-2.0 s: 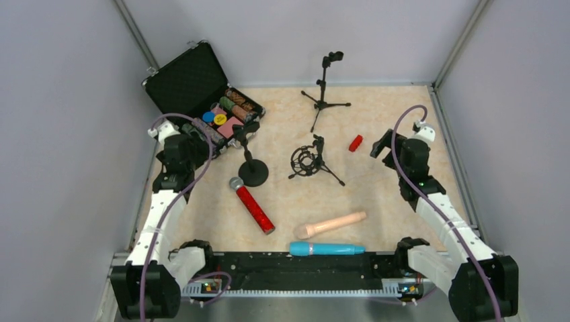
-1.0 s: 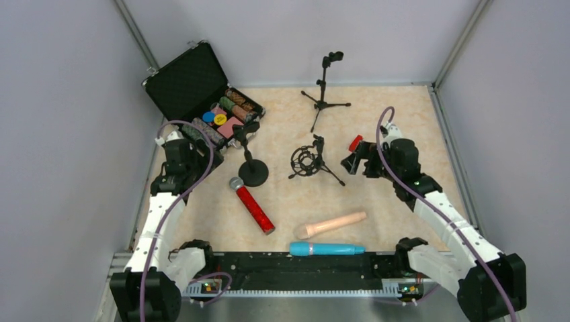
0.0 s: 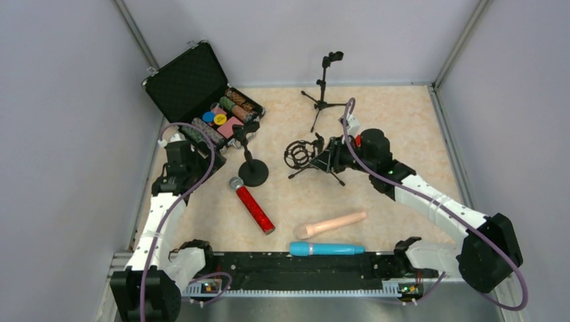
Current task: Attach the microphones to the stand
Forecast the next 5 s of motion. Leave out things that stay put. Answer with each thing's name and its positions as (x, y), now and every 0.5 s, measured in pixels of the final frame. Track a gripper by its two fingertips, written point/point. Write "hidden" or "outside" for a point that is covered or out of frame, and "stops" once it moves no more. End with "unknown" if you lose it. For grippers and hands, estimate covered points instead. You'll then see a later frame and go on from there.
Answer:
red glitter microphone: (252, 205) (252, 205) (252, 205) (252, 205) (252, 205) (252, 205) (252, 205) (253, 205) (255, 204) (256, 203) (244, 192)
robot's left gripper: (206, 175)/(224, 159) (206, 176)/(224, 160) (207, 178)/(225, 161) (208, 178)/(226, 162) (209, 179)/(227, 163) (217, 189)/(234, 174) (231, 205)/(243, 188) (238, 202)/(248, 189) (245, 198)/(251, 190) (246, 196)/(253, 189) (234, 187)/(241, 181)
robot's right gripper: (310, 161)/(315, 160) (298, 159)/(303, 158) (291, 143)/(303, 141) (290, 135)/(307, 131) (285, 135)/(306, 129) (305, 126)/(326, 124) (309, 134)/(329, 132) stops

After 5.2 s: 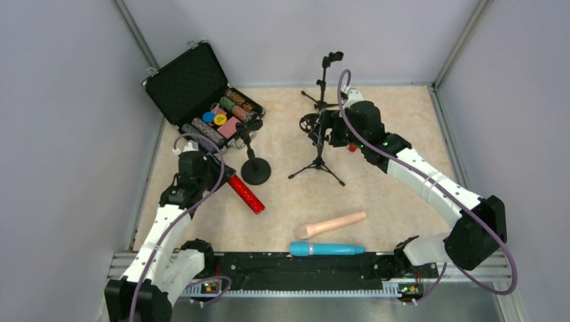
red glitter microphone: (239, 186) (234, 167) (231, 149) (247, 143) (266, 147) (286, 157) (296, 160) (301, 157) stops
robot's left gripper: (226, 177)/(234, 171) (217, 156)/(225, 151) (223, 135)/(231, 135) (243, 126)/(249, 128) (262, 128)/(267, 130) (289, 144)/(293, 145) (298, 144)/(302, 144) stops
robot's right gripper: (310, 134)/(330, 133) (312, 132)/(332, 131) (311, 130)/(331, 128) (311, 130)/(331, 128) (311, 136)/(329, 134) (311, 146)/(320, 141) (312, 156)/(313, 150) (308, 162)/(307, 155) (297, 162)/(296, 157) (292, 158)/(290, 156) (291, 158)/(290, 157)

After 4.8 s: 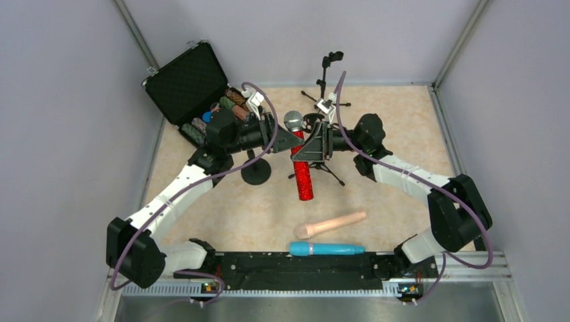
red glitter microphone: (299, 156) (299, 157) (301, 152) (316, 139) (337, 125) (352, 119) (362, 121) stops
robot's left gripper: (300, 140)/(304, 141) (297, 139)/(305, 139) (285, 134)/(298, 135) (272, 131)/(288, 135) (276, 128)/(292, 137) (285, 123)/(303, 127) (299, 138)/(319, 135) (307, 136)/(330, 136) (312, 139)/(333, 143) (319, 135)/(329, 137) (318, 140)/(328, 143)
robot's right gripper: (291, 158)/(290, 157) (290, 159)/(289, 158) (290, 157)/(291, 155) (305, 142)/(306, 139) (325, 129)/(328, 125) (350, 114)/(358, 112) (354, 119)/(363, 118) (355, 120)/(364, 120) stops

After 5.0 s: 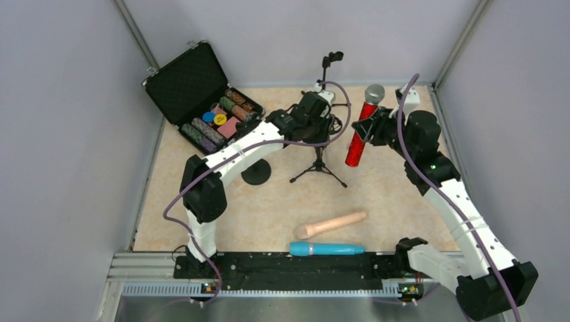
red glitter microphone: (363, 125) (364, 127) (365, 128) (366, 131) (367, 135) (367, 139) (368, 142) (368, 142) (368, 141) (360, 130) (350, 115)
black tripod stand with ring shock mount: (320, 151) (314, 161) (311, 167) stops
robot's left gripper: (318, 140)/(328, 143) (312, 155)/(322, 159) (303, 151)/(326, 163) (304, 135)/(331, 145) (305, 69)/(333, 69) (325, 70)/(345, 67) (326, 71)/(345, 68) (321, 69)/(338, 65) (313, 91)/(333, 92) (298, 103)/(322, 108) (295, 128)/(317, 137)
robot's right gripper: (355, 123)/(364, 123) (356, 123)/(365, 124) (357, 124)/(365, 124) (356, 126)/(365, 127) (358, 131)/(366, 131) (359, 135)/(367, 135) (359, 139)/(367, 139) (360, 139)/(368, 140) (360, 138)/(369, 139) (356, 125)/(365, 126) (340, 111)/(347, 109)

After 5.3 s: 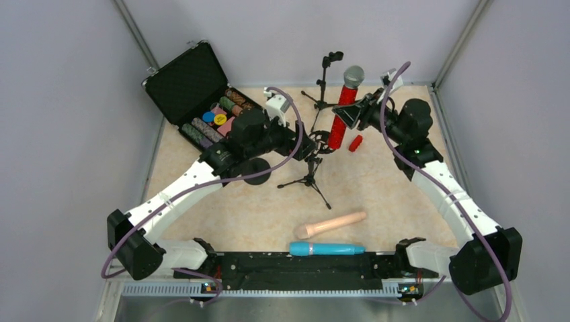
red glitter microphone: (345, 108) (348, 91) (342, 90) (334, 94) (332, 102) (331, 106) (330, 108) (332, 109) (332, 111) (329, 114) (328, 117)
robot's left gripper: (296, 135)/(317, 144) (298, 139)/(317, 148) (298, 142)/(318, 150) (297, 146)/(318, 153) (300, 152)/(321, 160) (304, 156)/(321, 163) (304, 159)/(318, 166) (304, 161)/(317, 167) (304, 162)/(317, 167) (302, 155)/(317, 162) (296, 144)/(314, 151)
robot's right gripper: (335, 107)/(341, 104) (337, 92)/(344, 86) (331, 92)/(337, 85) (322, 97)/(328, 90) (321, 103)/(327, 97) (320, 106)/(326, 100) (319, 109)/(325, 104) (321, 111)/(327, 105) (321, 112)/(328, 106) (319, 113)/(326, 107) (318, 120)/(325, 114)

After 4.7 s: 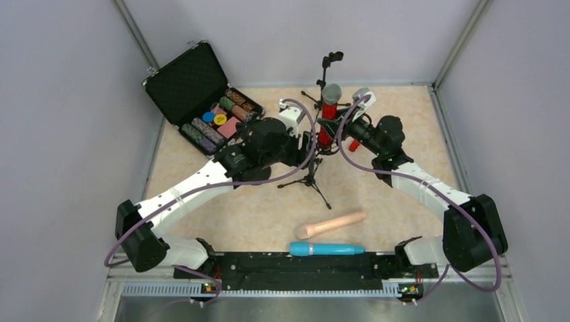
red glitter microphone: (328, 117) (329, 117) (330, 119) (331, 125) (330, 133) (330, 136) (330, 138) (330, 137) (330, 137) (329, 136) (323, 134)
robot's left gripper: (297, 148)/(315, 155) (297, 144)/(314, 151) (297, 144)/(315, 151) (297, 144)/(315, 151) (298, 145)/(316, 152) (301, 149)/(320, 157) (302, 155)/(323, 164) (299, 151)/(320, 161) (284, 133)/(306, 146) (278, 135)/(301, 148) (277, 135)/(300, 148)
robot's right gripper: (318, 119)/(325, 113) (318, 120)/(325, 115) (320, 121)/(327, 115) (321, 131)/(328, 127) (321, 133)/(328, 128) (321, 137)/(327, 132) (318, 142)/(332, 134) (326, 130)/(344, 127) (316, 147)/(333, 146) (306, 165)/(323, 167) (303, 156)/(323, 156)

